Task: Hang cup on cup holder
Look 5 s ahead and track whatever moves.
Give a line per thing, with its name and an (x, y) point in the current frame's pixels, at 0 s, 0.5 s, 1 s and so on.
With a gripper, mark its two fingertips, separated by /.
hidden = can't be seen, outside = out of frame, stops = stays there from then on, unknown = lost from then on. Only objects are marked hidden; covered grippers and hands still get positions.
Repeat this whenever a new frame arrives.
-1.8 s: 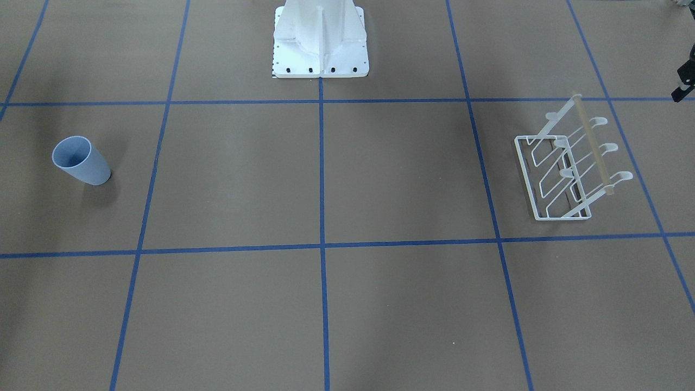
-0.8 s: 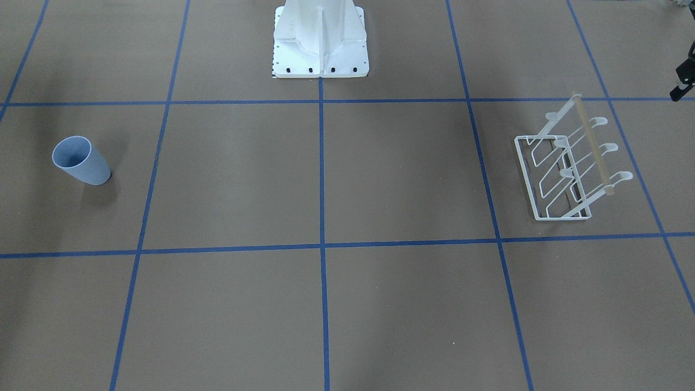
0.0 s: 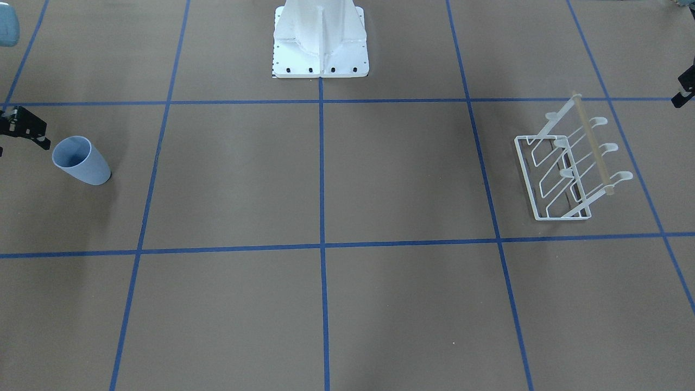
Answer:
light blue cup: (82, 161) (82, 161) (80, 156) (77, 151) (77, 145) (95, 127) (118, 109) (141, 91) (153, 75) (190, 55) (241, 33)
robot's left gripper: outside/(677, 105) outside/(677, 104) outside/(676, 103) outside/(677, 103) outside/(670, 100) (657, 114)/(620, 106) (586, 126)/(553, 117) (516, 131)/(491, 119) (481, 111)/(457, 97) (451, 96)/(426, 82) (406, 77)/(389, 59)
robot's right gripper: (53, 145)/(9, 151) (68, 145)/(26, 151) (74, 149)/(39, 155) (63, 155)/(57, 156) (50, 143)/(48, 143) (65, 125)/(64, 126) (92, 107)/(90, 108) (120, 85)/(119, 86) (134, 68)/(133, 69) (172, 61)/(171, 62) (245, 31)/(245, 32)

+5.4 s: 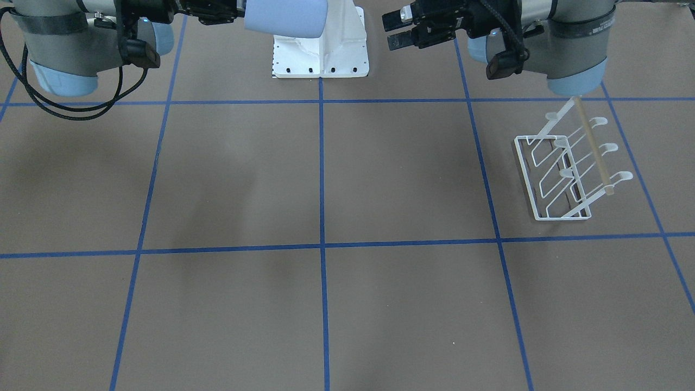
light blue cup: (285, 14) (293, 7) (302, 0) hidden hidden hidden hidden hidden hidden hidden (394, 16)
robot's left gripper: (389, 46)/(383, 27) (368, 17)/outside outside outside outside outside outside outside outside outside (464, 50)/(470, 26)
robot's right gripper: (264, 11)/(264, 12) outside outside outside outside outside outside outside outside/(280, 6) (202, 14)/(212, 49) (97, 101)/(99, 132)

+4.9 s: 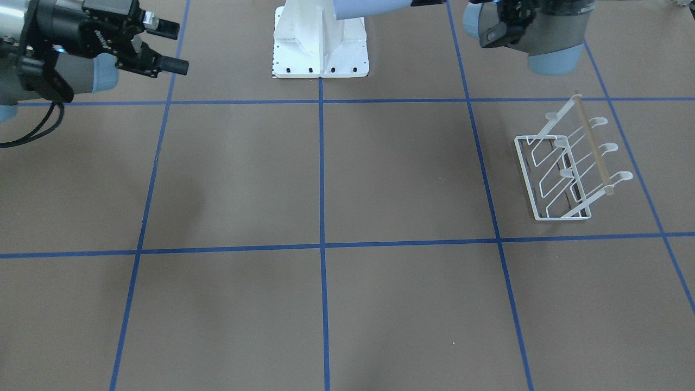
light blue cup: (370, 2) (465, 55) (560, 108) (654, 161) (668, 170) (637, 160) (602, 149) (593, 154) (584, 160) (583, 166) (586, 174)
robot's left gripper: (435, 29)/(444, 7) (560, 93)/(554, 74) (662, 128)/(645, 115) (694, 146)/(669, 137) outside/(682, 146) (669, 135)/(639, 136) (627, 133)/(595, 135) (605, 138)/(574, 140) (607, 146)/(575, 147) (607, 152)/(575, 153) (613, 160)/(580, 162)
robot's right gripper: (124, 79)/(128, 111) (28, 146)/(18, 175) outside outside outside outside outside outside stops

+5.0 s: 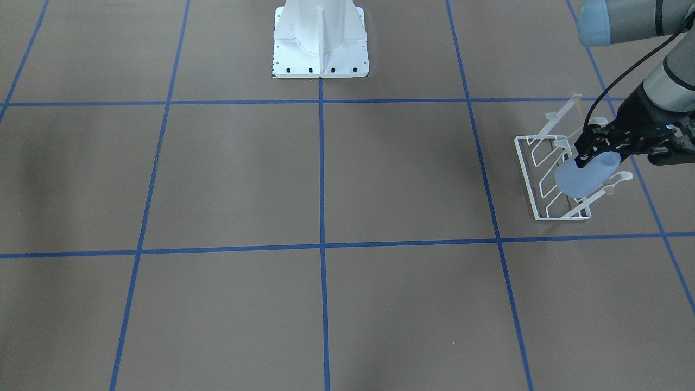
light blue cup: (586, 174) (579, 176) (570, 179) (558, 183) (550, 185) stops
robot's left gripper: (613, 160)/(580, 163) (606, 167)/(574, 169) (598, 167)/(566, 168) (596, 170)/(564, 171) (601, 169)/(559, 170) (622, 160)/(577, 159) outside/(666, 146) outside/(692, 130) outside outside outside/(690, 127)

